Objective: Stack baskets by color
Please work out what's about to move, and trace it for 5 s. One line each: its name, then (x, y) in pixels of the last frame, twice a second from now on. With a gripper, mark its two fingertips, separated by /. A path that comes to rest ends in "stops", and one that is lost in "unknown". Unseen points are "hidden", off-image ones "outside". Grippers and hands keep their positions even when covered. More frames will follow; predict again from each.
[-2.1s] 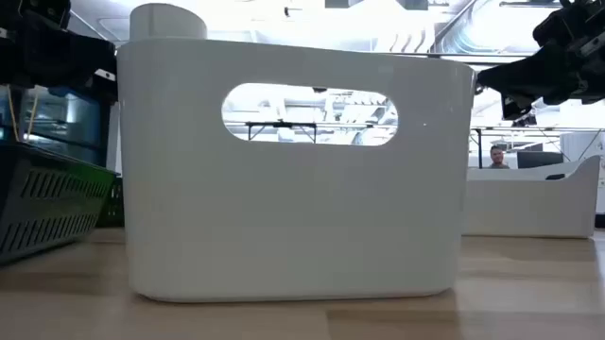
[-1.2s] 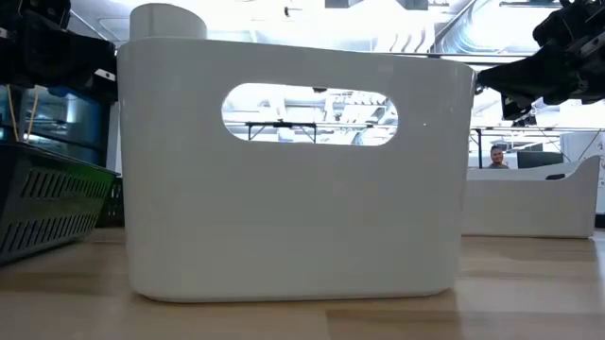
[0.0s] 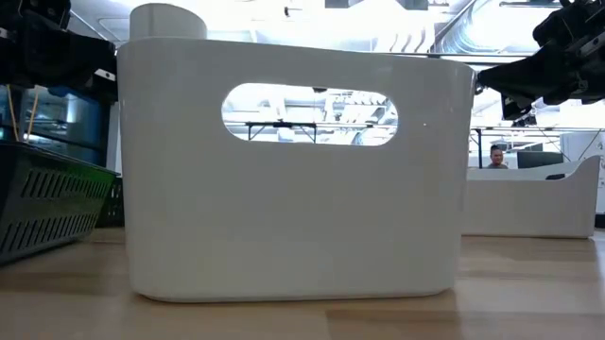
robot's right gripper: (477, 80)/(477, 81) (477, 81)/(477, 81) (477, 81)/(477, 81) (477, 81)/(477, 81) (477, 81)/(477, 81) (477, 81)/(477, 81) (477, 81)/(477, 81) (477, 80)/(477, 80) outside (416, 37)/(417, 37) (339, 108)/(345, 112)

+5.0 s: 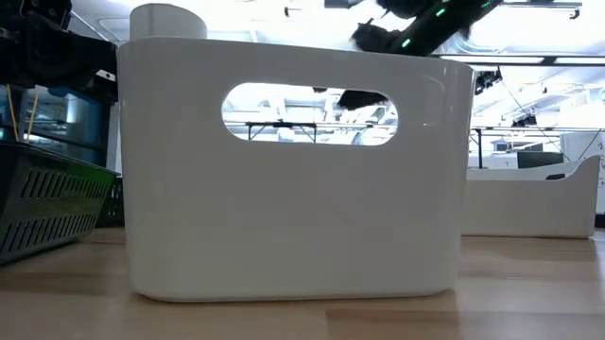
dark green slotted basket: hidden hidden hidden hidden hidden hidden (285, 100) (289, 110) (280, 77) (277, 70) (270, 69)
robot's left gripper: (125, 37)/(125, 37) (125, 37)/(125, 37) (125, 38)/(125, 38) (131, 40)/(131, 40) (131, 40)/(131, 40) (134, 35)/(134, 35) (167, 31)/(154, 1) (199, 41)/(188, 17) (220, 29)/(194, 9) (239, 62)/(211, 55) (213, 70)/(212, 69)
robot's right gripper: (339, 108)/(345, 112) (325, 176)/(332, 177) (330, 184)/(337, 183) (342, 201)/(347, 197) (338, 186)/(338, 186) (315, 120)/(315, 120) (308, 92)/(308, 92) (324, 102)/(324, 102) (326, 63)/(326, 63) (325, 55)/(325, 55) (323, 62)/(322, 63)

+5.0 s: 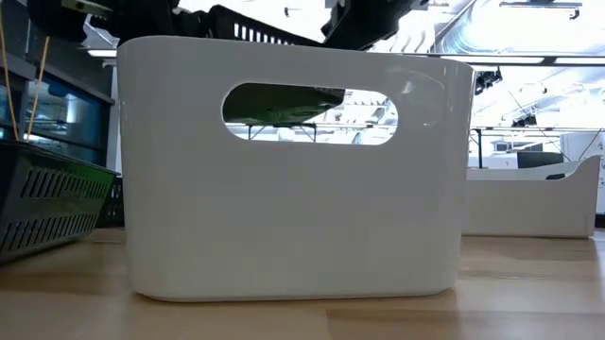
dark green slotted basket: (270, 69) (194, 93) (115, 121) (103, 161) (95, 165) (90, 173) (90, 173) (90, 173) (87, 182) (83, 195) (83, 195)
robot's left gripper: (213, 70)/(212, 69) (178, 81)/(178, 81) (104, 114)/(104, 114) (81, 140)/(81, 140) (76, 140)/(76, 140) (84, 139)/(65, 141) (127, 93)/(112, 89) (120, 87)/(120, 87) (119, 129)/(119, 129) (125, 111)/(125, 111) (117, 10)/(117, 10)
robot's right gripper: (323, 62)/(322, 63) (364, 23)/(356, 39) (417, 51)/(408, 67) (408, 33)/(399, 51) (407, 33)/(399, 50) (408, 33)/(399, 50) (406, 30)/(397, 48) (406, 30)/(397, 48) (406, 30)/(397, 47) (404, 25)/(395, 42) (404, 15)/(392, 34)

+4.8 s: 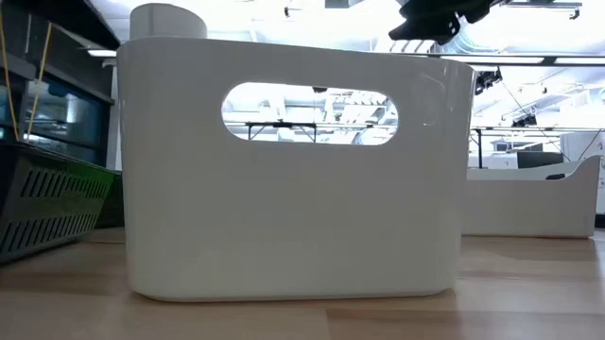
dark green slotted basket: (40, 200) (40, 200) (40, 200) (40, 200) (24, 203) (49, 151) (189, 42) (147, 88) (105, 133) (94, 156) (91, 172)
robot's left gripper: (134, 35)/(134, 35) (107, 35)/(107, 35) (125, 60)/(89, 41) (150, 152)/(83, 154) (124, 190)/(90, 191) (116, 125)/(116, 125) (183, 37)/(183, 37) (137, 91)/(137, 91) (97, 124)/(97, 124) (94, 137)/(94, 137) (100, 148)/(100, 148)
robot's right gripper: (401, 18)/(392, 36) (404, 13)/(393, 34) (402, 9)/(391, 30) (402, 8)/(391, 30) (402, 8)/(391, 30) (400, 10)/(390, 32) (389, 30)/(383, 46) stops

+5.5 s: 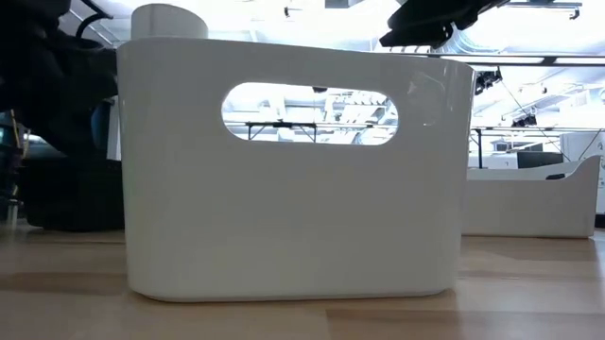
white plastic basket: (518, 200) (518, 200) (518, 200) (518, 200) (518, 200) (518, 200) (518, 200) (518, 200) (493, 169) (467, 138) (447, 124)
robot's left gripper: (96, 146)/(104, 147) (169, 60)/(177, 53) outside stops
robot's right gripper: (388, 28)/(383, 43) (388, 27)/(383, 43) outside/(381, 21) (391, 1)/(385, 23) (390, 3)/(385, 30) (455, 66)/(445, 90) (491, 170)/(477, 175) (497, 214)/(484, 208) (478, 193)/(477, 193) (468, 176)/(468, 176) (392, 25)/(392, 25)

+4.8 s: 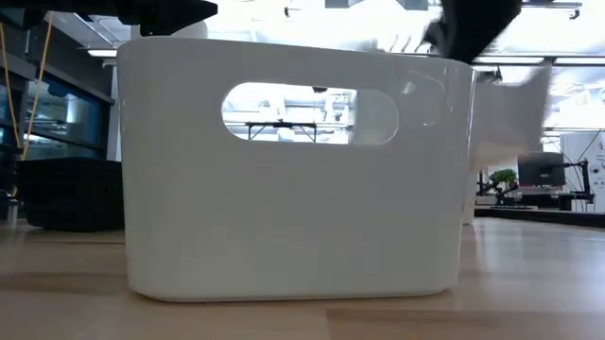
white plastic basket: (452, 119) (440, 132) (428, 145) (422, 158) (439, 168) (452, 178) (450, 182) stops
white plastic basket: (418, 196) (418, 196) (418, 196) (421, 197) (438, 197) (451, 197) stops
robot's right gripper: (439, 93)/(439, 93) (361, 21)/(361, 21) (383, 95)/(383, 95) (388, 138)/(388, 138) (409, 146)/(409, 146) (412, 172)/(412, 172) (410, 173)/(414, 173) (397, 149)/(414, 141) (385, 88)/(397, 95) (377, 25)/(376, 43) (377, 26)/(376, 44)

